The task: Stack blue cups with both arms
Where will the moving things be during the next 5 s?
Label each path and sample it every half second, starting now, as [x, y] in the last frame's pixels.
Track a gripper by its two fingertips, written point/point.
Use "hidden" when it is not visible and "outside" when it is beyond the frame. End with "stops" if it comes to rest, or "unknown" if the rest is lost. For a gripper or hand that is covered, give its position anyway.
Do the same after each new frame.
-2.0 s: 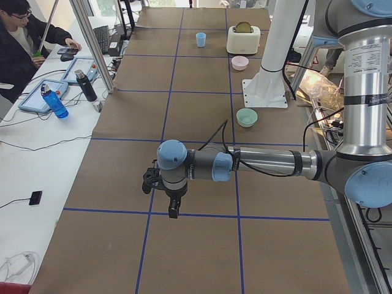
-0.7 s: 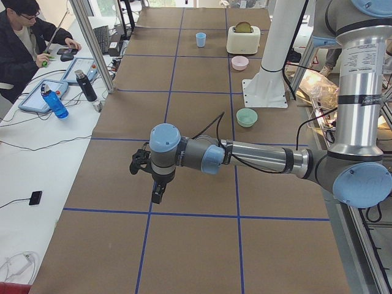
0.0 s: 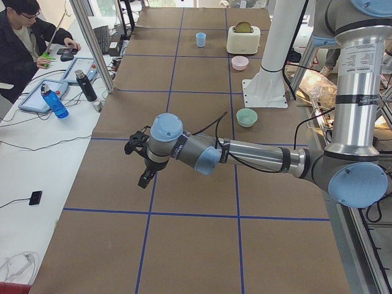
light blue cup: hidden hidden hidden [205, 160] [203, 155] [202, 150] [191, 130] [181, 100] [188, 92] [194, 85] [195, 85]
robot's left gripper: [145, 185]/[157, 167] [171, 185]/[180, 166] [189, 180]/[194, 163] [197, 172]/[203, 156] [202, 168]/[205, 162] [202, 157]/[202, 157] [186, 134]/[186, 134] [178, 97]/[178, 97] [188, 84]/[188, 84] [194, 85]/[194, 85] [195, 87]/[195, 86]

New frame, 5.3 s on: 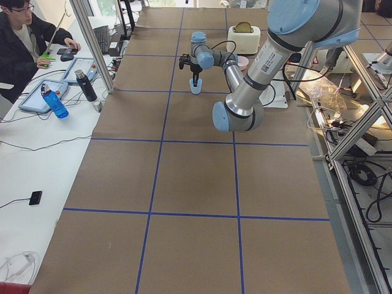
light blue cup: hidden hidden [201, 40] [201, 40] [201, 40] [201, 40] [201, 40] [201, 40] [201, 40] [198, 40] [191, 42]
robot's left gripper: [195, 87]/[195, 87] [193, 86]/[195, 79] [182, 91]/[186, 81] [158, 125]/[167, 114] [145, 181]/[157, 163] [153, 217]/[164, 194] [156, 221]/[167, 199] [157, 223]/[168, 200] [157, 222]/[168, 199] [157, 222]/[168, 200] [168, 225]/[174, 201]
robot's right gripper: [186, 6]/[184, 1] [186, 6]/[183, 0] [184, 5]/[181, 0] [184, 7]/[181, 3] [185, 14]/[183, 10] [191, 25]/[188, 20] [197, 34]/[194, 29] [198, 37]/[195, 32] [198, 37]/[198, 37] [198, 38]/[198, 38] [188, 36]/[188, 36]

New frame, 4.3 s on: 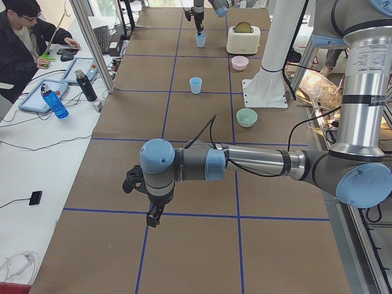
light blue cup: [201, 40] [194, 41] [186, 43] [183, 47] [189, 60] [194, 73] [196, 76] [197, 79] [196, 81] stops
robot's left gripper: [157, 222]/[168, 199] [161, 223]/[170, 200] [174, 228]/[179, 203] [175, 228]/[180, 204] [176, 230]/[180, 205] [176, 230]/[181, 205] [176, 230]/[181, 205] [176, 230]/[181, 205] [177, 230]/[181, 205] [177, 229]/[180, 204] [175, 227]/[178, 203]
robot's right gripper: [198, 38]/[198, 37] [193, 37]/[193, 37] [181, 34]/[181, 33] [182, 45]/[182, 45] [191, 63]/[191, 62] [194, 70]/[194, 70] [196, 72]/[196, 72] [196, 73]/[196, 72] [192, 74]/[192, 65] [178, 57]/[178, 49] [168, 31]/[166, 24]

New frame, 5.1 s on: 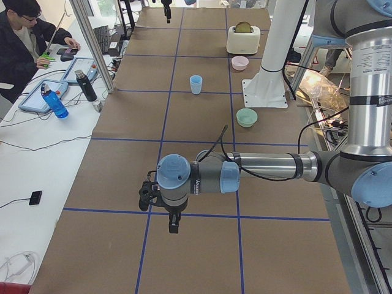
robot's right gripper: [168, 26]/[166, 19] [181, 19]/[179, 13] [189, 13]/[188, 7] [191, 7]/[191, 1] stops

